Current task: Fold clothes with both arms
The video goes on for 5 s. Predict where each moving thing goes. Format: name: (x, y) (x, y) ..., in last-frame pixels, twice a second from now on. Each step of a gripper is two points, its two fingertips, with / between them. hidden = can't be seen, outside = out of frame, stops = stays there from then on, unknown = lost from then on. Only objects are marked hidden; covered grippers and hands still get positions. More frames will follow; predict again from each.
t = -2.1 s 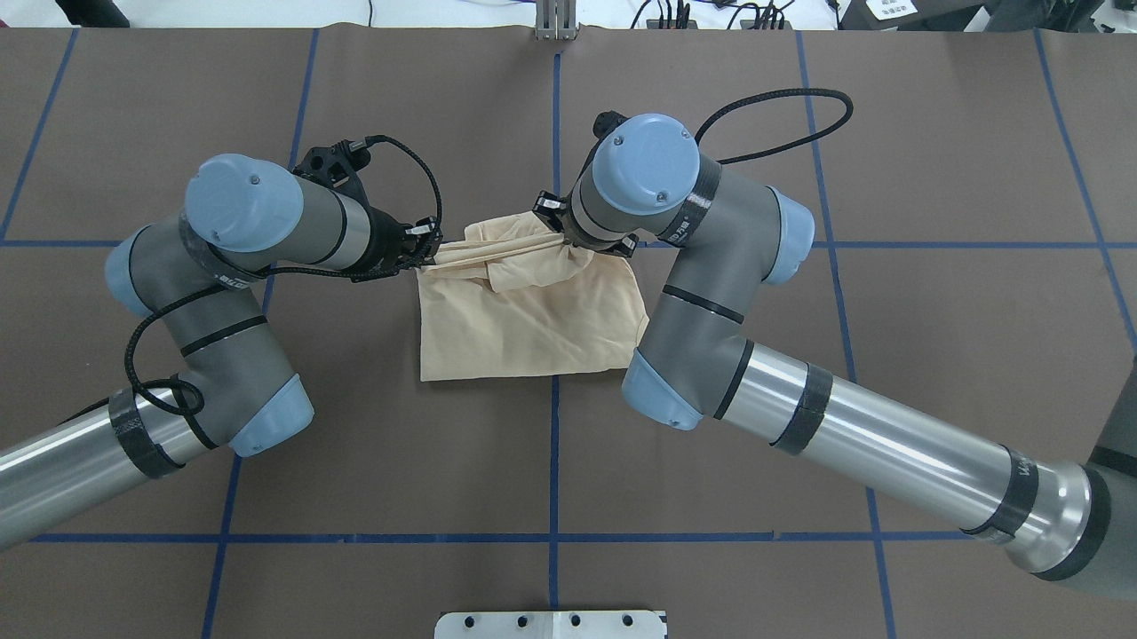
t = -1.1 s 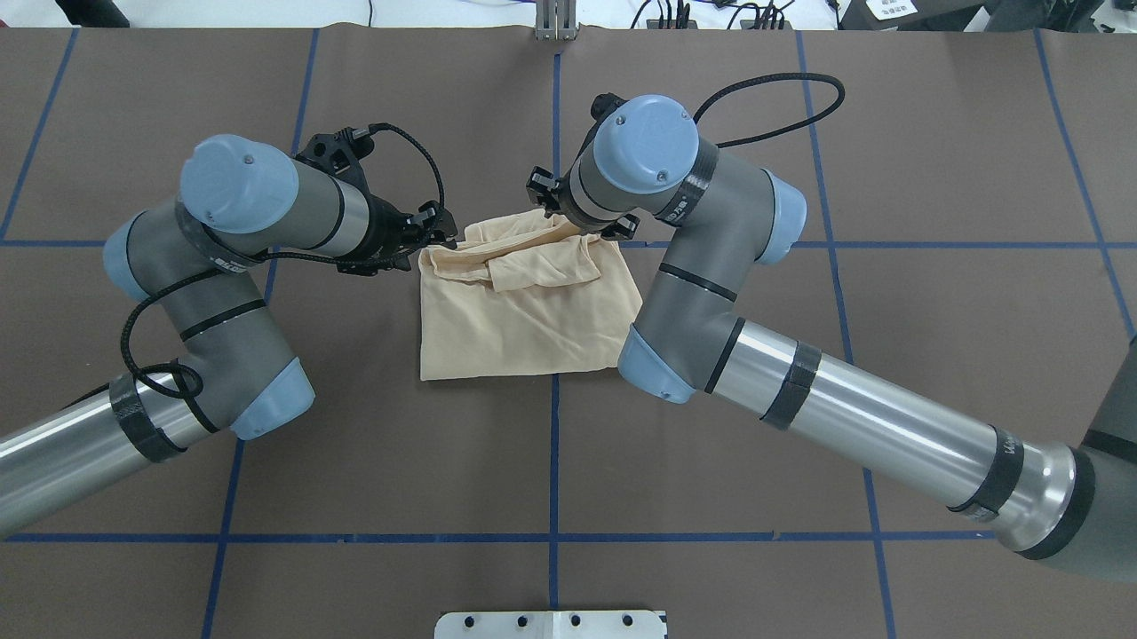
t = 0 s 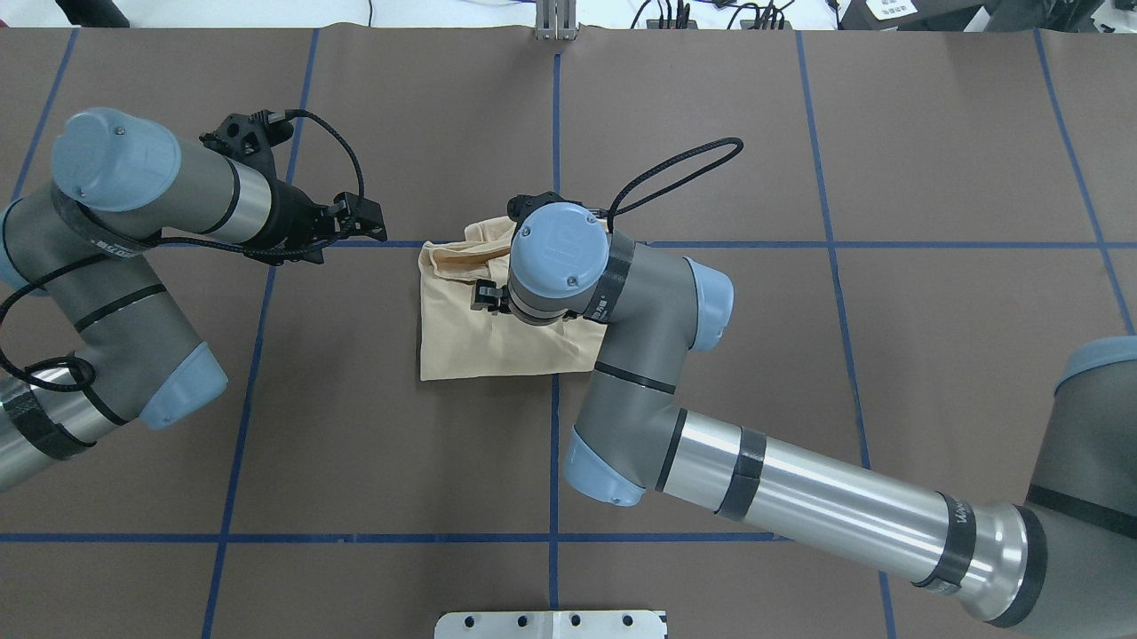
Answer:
robot's left gripper: (325, 255)/(384, 235) (322, 254)/(380, 234) (321, 253)/(380, 233) (302, 229)/(361, 208) (272, 212)/(331, 193) (266, 212)/(326, 194) (262, 214)/(322, 196) (248, 205)/(308, 187) (160, 175)/(223, 174) (15, 115)/(83, 131) outside
robot's right gripper: (497, 308)/(561, 314) (488, 284)/(551, 284) (494, 227)/(555, 227) (483, 167)/(545, 168) (462, 222)/(526, 221) (471, 242)/(532, 235) (458, 213)/(518, 205) (452, 188)/(514, 183) (567, 169)/(634, 164) (789, 155)/(863, 139) (1052, 170)/(1122, 142)

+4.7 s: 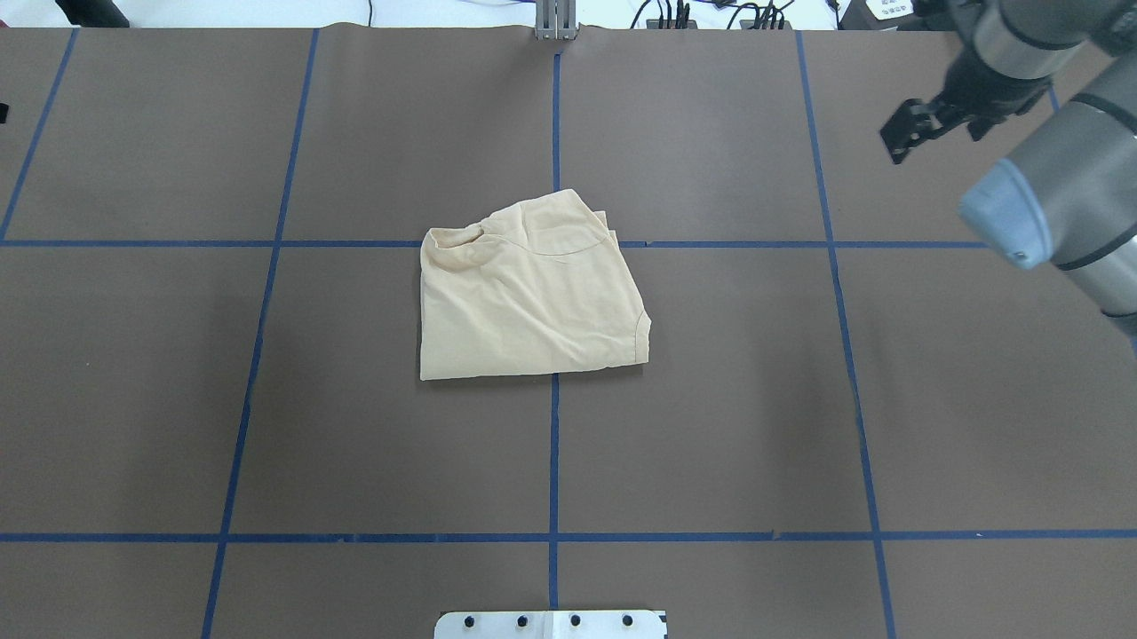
robot's right gripper: (901, 159)/(974, 136) outside outside outside outside outside outside stops

